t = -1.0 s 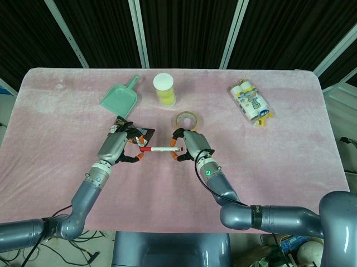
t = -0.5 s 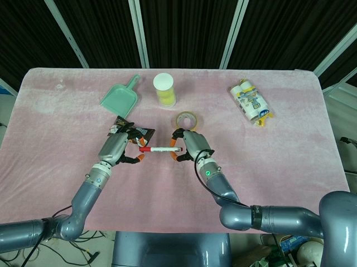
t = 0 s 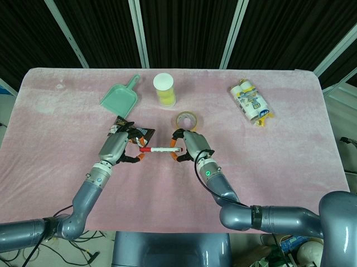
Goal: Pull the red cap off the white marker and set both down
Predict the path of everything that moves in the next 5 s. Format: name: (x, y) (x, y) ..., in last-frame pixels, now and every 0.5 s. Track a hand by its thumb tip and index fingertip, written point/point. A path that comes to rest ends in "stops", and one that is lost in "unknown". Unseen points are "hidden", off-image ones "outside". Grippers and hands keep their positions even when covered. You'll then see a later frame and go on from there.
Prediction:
red marker cap: (145, 150) (145, 150) (146, 150) (146, 150) (143, 148) (132, 144) (113, 154) (109, 156) stops
white marker: (164, 150) (164, 150) (165, 151) (166, 150) (170, 149) (188, 140) (210, 150) (209, 156) (211, 157) (210, 162) (211, 164)
left robot hand: (143, 154)/(143, 145) (143, 152)/(143, 145) (144, 152)/(145, 147) (144, 152)/(145, 147) (142, 151)/(142, 145) (130, 147)/(131, 141) (112, 156)/(112, 150) (115, 171)/(115, 139) (112, 165)/(115, 127) (109, 161)/(110, 121) (101, 161)/(103, 120)
right robot hand: (171, 152)/(172, 146) (172, 153)/(172, 147) (172, 153)/(172, 148) (174, 153)/(174, 148) (178, 152)/(178, 146) (196, 145)/(196, 139) (217, 155)/(218, 149) (215, 161)/(216, 155) (217, 161)/(218, 155) (217, 167)/(217, 161) (225, 164)/(229, 139)

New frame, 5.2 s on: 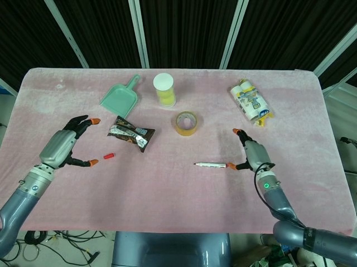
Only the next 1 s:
left robot hand: (98, 161)/(100, 120) (58, 175)/(56, 136) (34, 195)/(22, 156)
right robot hand: (228, 164)/(233, 130) (292, 167)/(303, 128) (304, 197)/(312, 160)

